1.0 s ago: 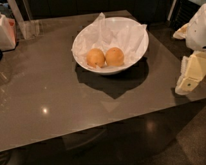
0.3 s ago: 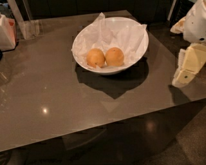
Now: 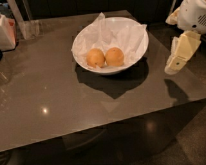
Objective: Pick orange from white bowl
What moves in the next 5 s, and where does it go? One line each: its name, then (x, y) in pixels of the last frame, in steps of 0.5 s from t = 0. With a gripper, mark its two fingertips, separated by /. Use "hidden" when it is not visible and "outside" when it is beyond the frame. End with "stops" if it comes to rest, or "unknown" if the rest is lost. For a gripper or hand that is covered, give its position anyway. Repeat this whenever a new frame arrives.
robot gripper with cream fingers: (170, 71)/(167, 22) (165, 69)/(164, 21) (149, 65)/(148, 22) (134, 61)/(133, 23) (121, 59)/(121, 27) (120, 59)/(120, 29) (116, 57)/(118, 26) (113, 60)/(116, 32) (111, 66)/(115, 42) (111, 66)/(114, 45) (112, 66)/(114, 47)

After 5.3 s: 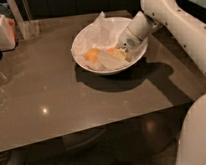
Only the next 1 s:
orange: (114, 57) (116, 55) (118, 53)
robot gripper with cream fingers: (112, 66)/(114, 49) (113, 65)/(116, 47) (115, 63)/(118, 46)

